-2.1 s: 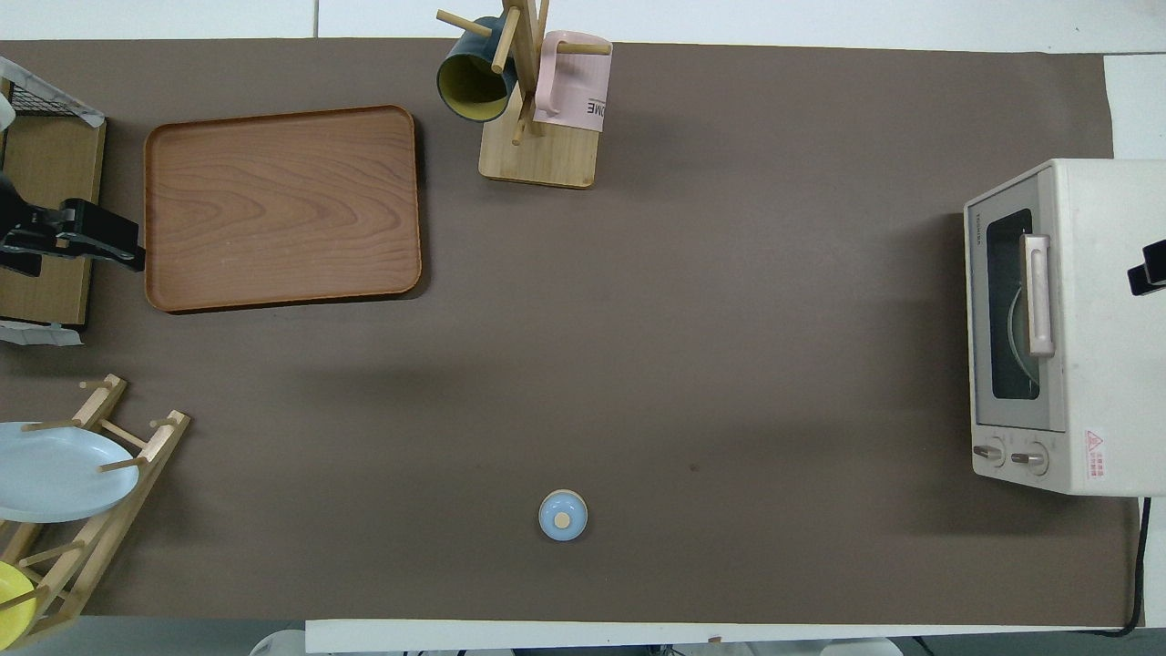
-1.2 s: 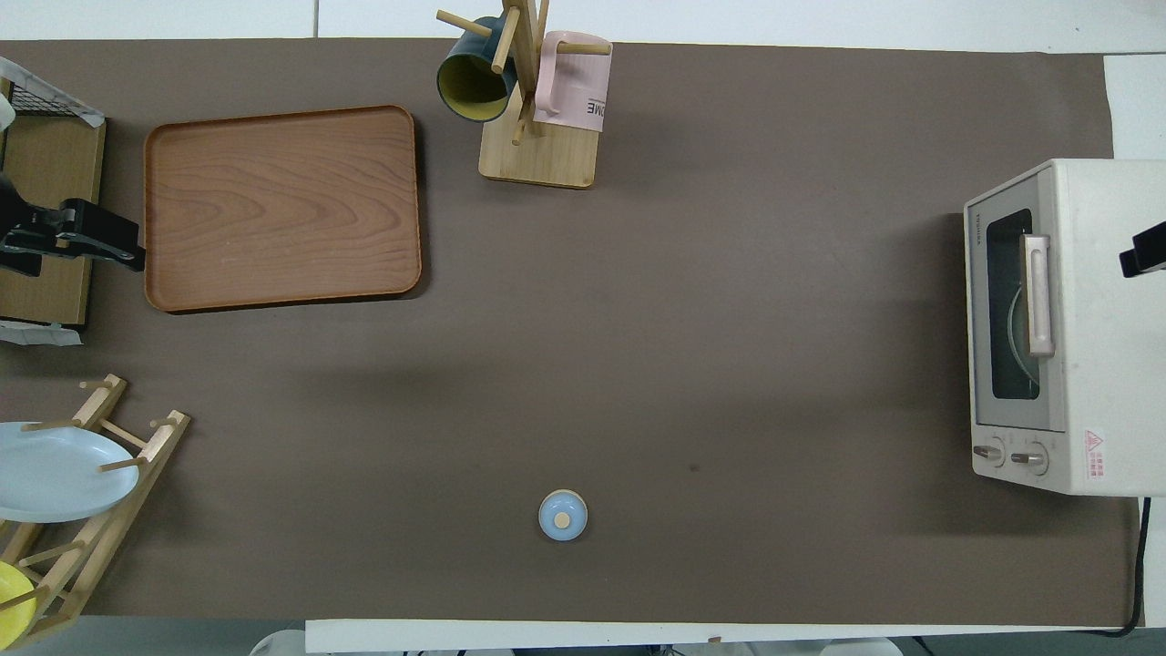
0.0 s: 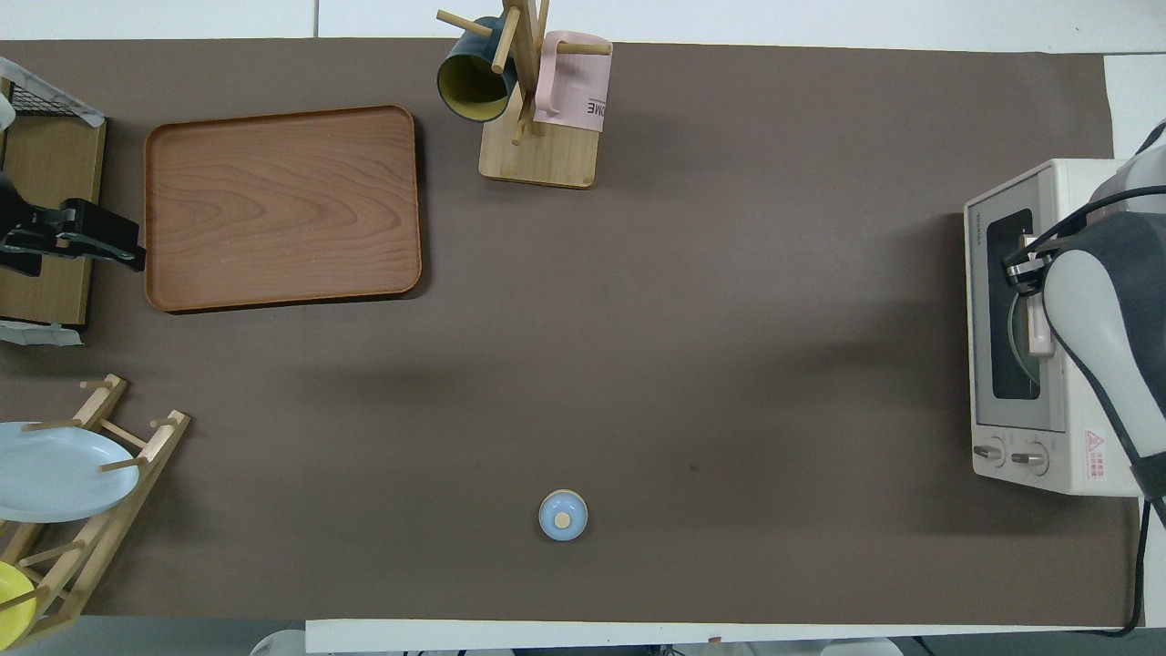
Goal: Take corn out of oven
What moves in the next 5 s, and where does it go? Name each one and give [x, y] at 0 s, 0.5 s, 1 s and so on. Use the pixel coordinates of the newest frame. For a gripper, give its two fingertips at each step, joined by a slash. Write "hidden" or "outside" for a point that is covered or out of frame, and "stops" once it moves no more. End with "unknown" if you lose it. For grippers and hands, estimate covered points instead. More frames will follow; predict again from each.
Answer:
toaster oven door: [1013, 306] [1012, 306] [978, 304] [926, 309] [914, 313] stops
pale green plate: [1068, 328] [1068, 328] hidden [1020, 331] [1005, 330] [1004, 330] [1004, 330] [1004, 330] hidden hidden [612, 311]
yellow corn cob: hidden hidden hidden [1031, 342] [1016, 341] [1013, 341] [1013, 341] hidden hidden hidden [634, 304]
robot's right gripper: [1026, 287]/[1025, 288] [1021, 291]/[1021, 291] [947, 287]/[946, 287] [862, 277]/[861, 277] [844, 281]/[844, 282] [820, 263]/[802, 264] [942, 284]/[892, 282] [953, 307]/[908, 305] [937, 315]/[929, 315] [776, 281]/[774, 281] [524, 309]/[522, 309]

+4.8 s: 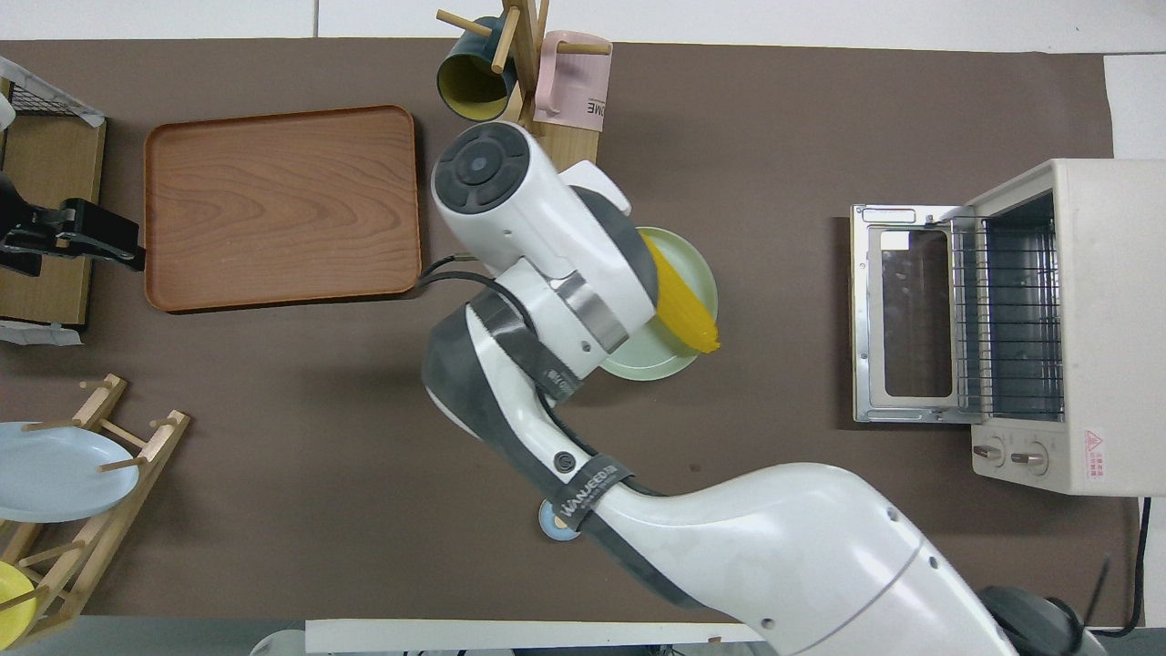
toaster oven door: [913, 313] [913, 313] [913, 313] [913, 313] [913, 313] [913, 313] [928, 310] [993, 304] [1013, 306] stops
pale green plate: [643, 304] [545, 326] hidden hidden [545, 326] stops
yellow corn cob: [670, 292] [556, 330] hidden hidden [556, 330] [560, 332] [464, 291] [312, 209] [290, 173] stops
robot's left gripper: [132, 258]/[34, 263] [132, 258]/[34, 263] [164, 261]/[69, 275] [442, 301]/[382, 347] [557, 300]/[513, 348] [553, 309]/[521, 334] [513, 286]/[478, 306] [327, 197]/[287, 206] [309, 162]/[271, 166] [300, 157]/[232, 165] [164, 227]/[73, 235]
robot's right gripper: [582, 301]/[580, 301] [487, 305]/[468, 301] [612, 253]/[536, 237] [774, 271]/[733, 270] [804, 308]/[803, 308] [836, 314]/[835, 314] [863, 308]/[863, 308] [984, 292]/[982, 292] [1052, 284]/[1006, 294] outside/[1092, 279] outside/[1128, 289]

